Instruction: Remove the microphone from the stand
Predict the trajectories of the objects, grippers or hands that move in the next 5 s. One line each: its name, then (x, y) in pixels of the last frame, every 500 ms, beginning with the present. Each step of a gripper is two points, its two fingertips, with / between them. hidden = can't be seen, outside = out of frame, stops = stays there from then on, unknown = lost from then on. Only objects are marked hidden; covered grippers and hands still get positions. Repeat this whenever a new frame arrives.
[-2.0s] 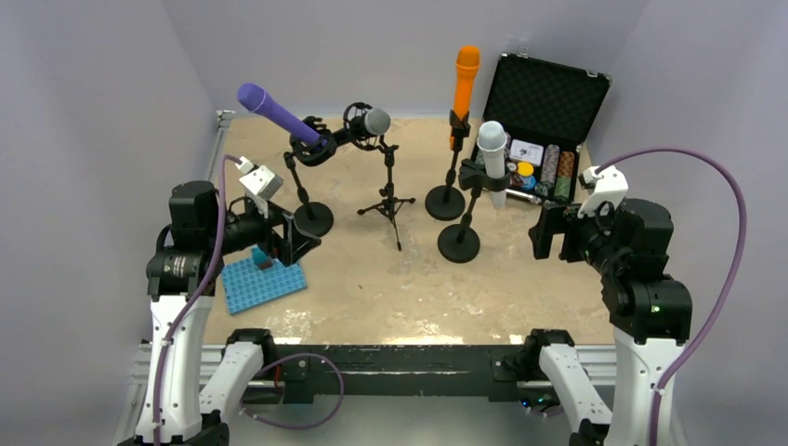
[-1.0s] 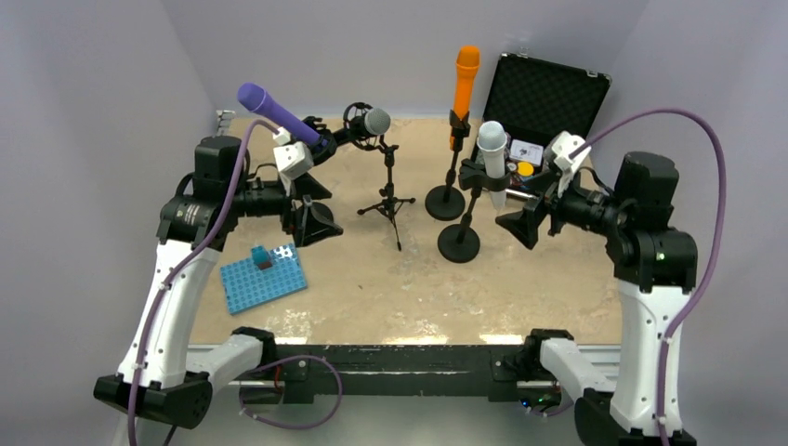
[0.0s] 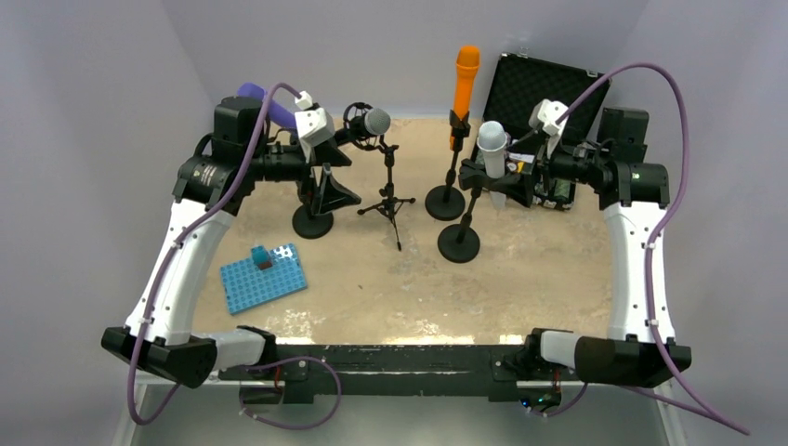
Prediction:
white microphone: (494, 161) (494, 161) (494, 161) (495, 165) (463, 208) (439, 198) stops
black round-base microphone stand: (465, 219) (465, 219) (465, 219) (464, 224) (438, 262) (421, 254) stops
robot's left gripper: (352, 163)/(361, 198) (368, 149)/(374, 187) (376, 144)/(382, 182) (373, 161)/(378, 197) (378, 180)/(381, 213) (384, 202)/(385, 235) (394, 195)/(396, 230) (402, 193)/(403, 228) (412, 197)/(415, 228) (418, 206)/(419, 234) (422, 208)/(423, 236)
robot's right gripper: (492, 185)/(507, 149) (485, 189)/(498, 152) (482, 194)/(493, 164) (483, 193)/(487, 177) (456, 238)/(456, 217) (434, 226)/(434, 207) (433, 236)/(434, 195) (437, 222)/(442, 177) (431, 215)/(435, 175) (427, 216)/(429, 180) (425, 212)/(428, 179)

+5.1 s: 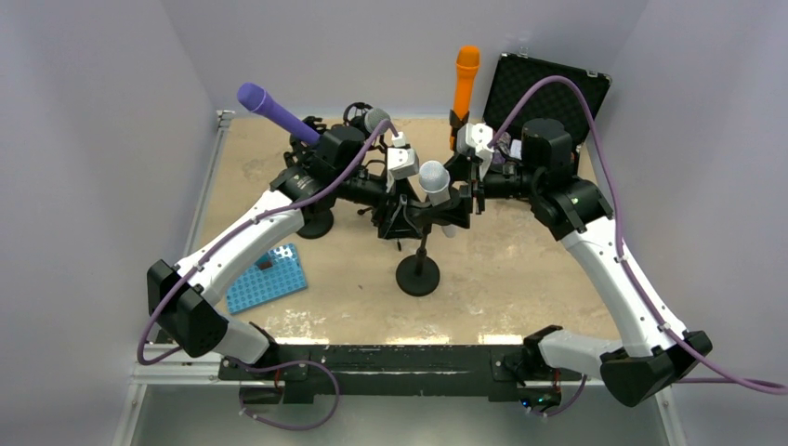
white microphone: (440, 196) (440, 195) (442, 193) (443, 192) (443, 195) (442, 194) (442, 193) (442, 193) (442, 193) (442, 185) (448, 148)
robot's left gripper: (422, 206)/(423, 235) (422, 209)/(424, 230) (424, 208)/(425, 230) (425, 209)/(425, 231) (428, 201)/(430, 233) (430, 208)/(430, 229) (429, 203)/(431, 236) (431, 207)/(433, 233) (431, 202)/(435, 231) (432, 206)/(434, 221) (433, 198)/(435, 217)
robot's right gripper: (425, 212)/(428, 179) (424, 208)/(427, 181) (426, 198)/(428, 182) (426, 201)/(428, 185) (426, 202)/(428, 186) (426, 199)/(429, 184) (426, 201)/(428, 185) (426, 201)/(428, 185) (426, 201)/(428, 185) (426, 200)/(428, 184) (427, 158)/(431, 141)

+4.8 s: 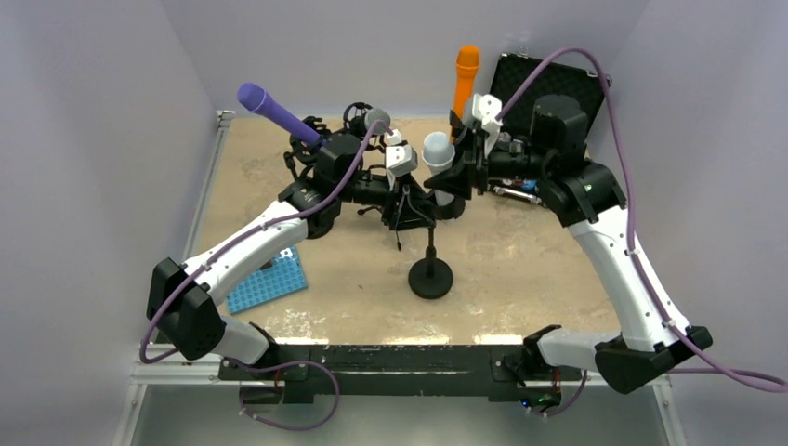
white microphone: (441, 166) (474, 157) (524, 225) (565, 281) (566, 283) stops
robot's left gripper: (432, 205)/(434, 223) (428, 206)/(431, 226) (427, 207)/(429, 227) (427, 207)/(428, 227) (425, 207)/(427, 227) (423, 209)/(425, 229) (422, 209)/(424, 234) (422, 205)/(425, 239) (423, 204)/(426, 236) (415, 188)/(424, 217) (413, 192)/(425, 213)
robot's right gripper: (426, 179)/(429, 163) (457, 133)/(464, 108) (517, 176)/(530, 167) (554, 270)/(568, 268) (557, 278)/(570, 276) (551, 274)/(578, 271) (541, 198)/(575, 187) (462, 210)/(473, 188) (434, 201)/(443, 193) (431, 210)/(439, 203) (431, 214)/(436, 208)

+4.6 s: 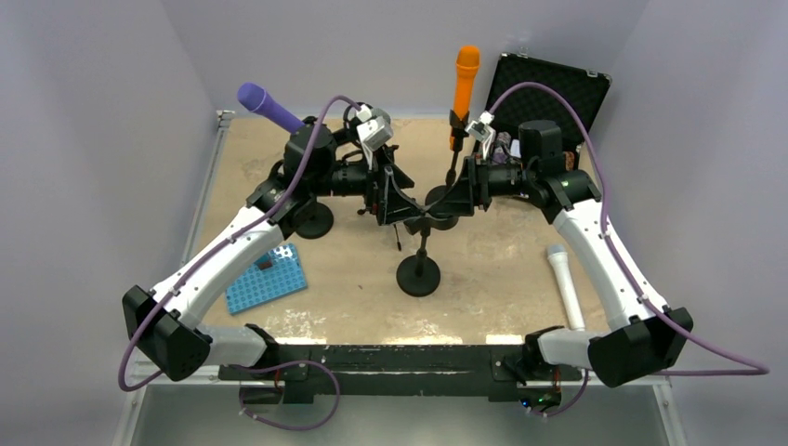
black round-base microphone stand: (421, 254) (421, 255) (421, 256) (421, 257) (421, 259) (421, 260) (421, 260) (421, 260) (421, 260) (449, 250) (520, 225)
robot's left gripper: (414, 184)/(425, 210) (413, 191)/(425, 213) (410, 196)/(423, 217) (408, 198)/(422, 220) (406, 204)/(420, 225) (404, 204)/(418, 227) (395, 173)/(404, 212) (355, 191)/(367, 238) (332, 182)/(351, 224) (333, 179)/(353, 220) (340, 179)/(358, 219)
robot's right gripper: (431, 211)/(438, 205) (431, 215)/(435, 209) (429, 216)/(434, 213) (429, 219)/(436, 216) (430, 224)/(438, 222) (429, 226)/(443, 221) (443, 206)/(451, 172) (430, 241)/(428, 208) (426, 252)/(423, 227) (442, 247)/(443, 230) (527, 209)/(540, 198)

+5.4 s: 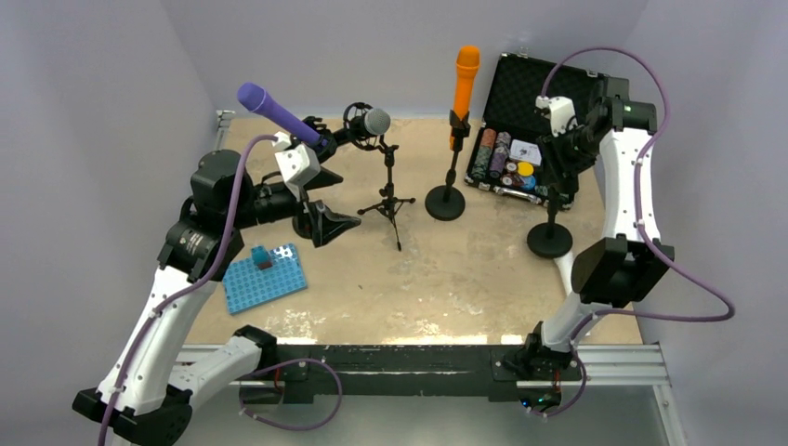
black round-base microphone stand: (552, 216) (536, 205) (534, 213) stops
orange microphone: (463, 94) (463, 94) (463, 94) (463, 94) (463, 94) (463, 94) (466, 97) (472, 105) (466, 137) (472, 159) (480, 159)
black round-base microphone stand: (449, 177) (449, 177) (449, 177) (449, 177) (449, 177) (449, 177) (449, 181) (447, 188) (440, 220) (443, 237) (444, 237)
robot's left gripper: (343, 179)/(360, 218) (345, 176)/(361, 214) (345, 174)/(362, 213) (345, 170)/(363, 209) (353, 149)/(369, 190) (363, 137)/(378, 177) (369, 132)/(383, 174) (378, 129)/(391, 171) (389, 142)/(399, 183) (394, 169)/(400, 211) (422, 176)/(434, 212)
robot's right gripper: (545, 182)/(559, 175) (540, 166)/(554, 159) (540, 183)/(555, 178) (542, 163)/(573, 153) (498, 143)/(523, 128) (461, 105)/(484, 93) (450, 105)/(466, 98) (455, 118)/(462, 117) (448, 151)/(456, 149) (453, 173)/(462, 171) (460, 171)/(470, 171)

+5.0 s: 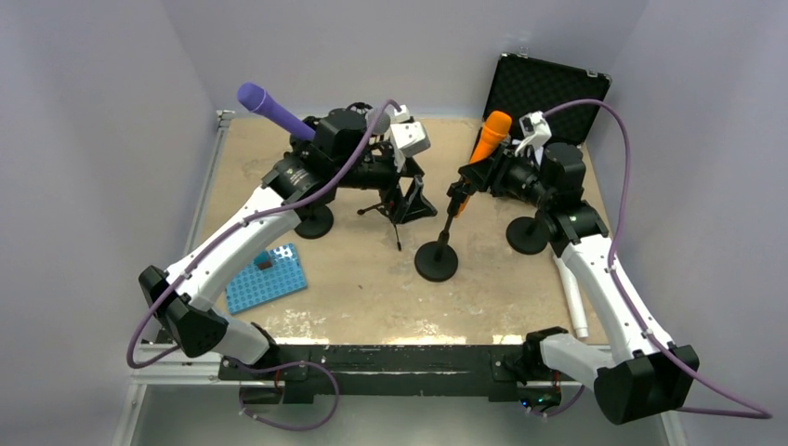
orange microphone: (480, 159) (483, 155) (483, 155) (485, 155) (487, 154) (488, 157) (484, 164) (480, 171) stops
black round-base microphone stand: (445, 237) (443, 234) (443, 233) (443, 232) (443, 231) (443, 232) (439, 237) (433, 244) stops
robot's left gripper: (424, 175)/(437, 211) (443, 172)/(465, 204) (452, 170)/(470, 193) (461, 181)/(469, 190) (462, 182)/(470, 193) (467, 178)/(475, 190) (447, 203)/(452, 217) (441, 205)/(452, 236) (438, 192)/(453, 221) (439, 187)/(456, 215) (446, 200)/(452, 211)
robot's right gripper: (461, 170)/(471, 171) (463, 166)/(473, 168) (464, 166)/(474, 168) (464, 165)/(474, 167) (469, 164)/(480, 166) (476, 156)/(487, 157) (460, 185)/(469, 184) stops

